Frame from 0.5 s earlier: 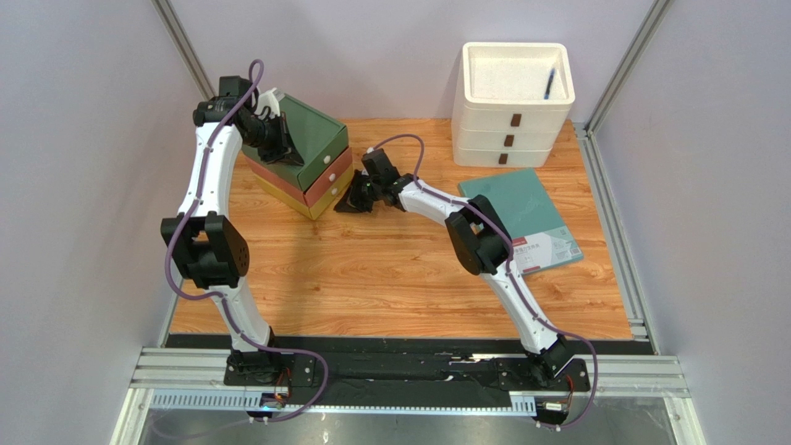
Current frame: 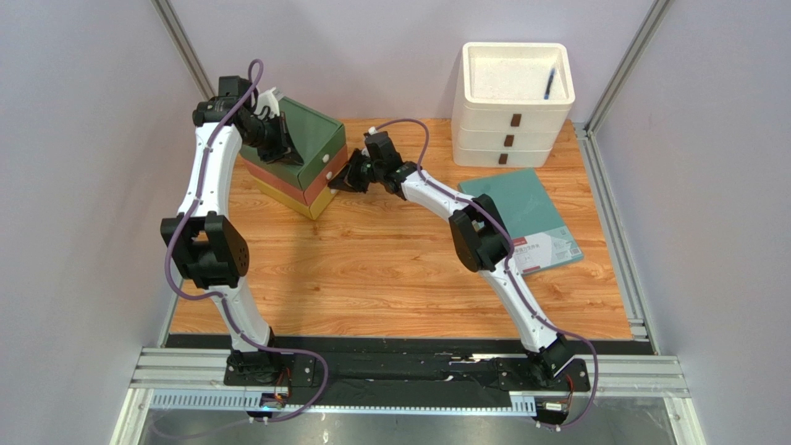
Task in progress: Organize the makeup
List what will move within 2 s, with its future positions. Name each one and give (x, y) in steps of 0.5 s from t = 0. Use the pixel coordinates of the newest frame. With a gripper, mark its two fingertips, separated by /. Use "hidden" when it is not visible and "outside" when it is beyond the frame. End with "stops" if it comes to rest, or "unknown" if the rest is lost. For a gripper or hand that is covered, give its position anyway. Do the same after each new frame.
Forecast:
robot's left gripper: (304, 163)/(304, 163) (306, 159)/(306, 159) (317, 144)/(317, 144) (316, 137)/(318, 131) (313, 133)/(319, 115)
robot's right gripper: (330, 185)/(330, 185) (343, 193)/(343, 193) (349, 195)/(349, 196) (352, 197)/(352, 197) (354, 190)/(369, 194)

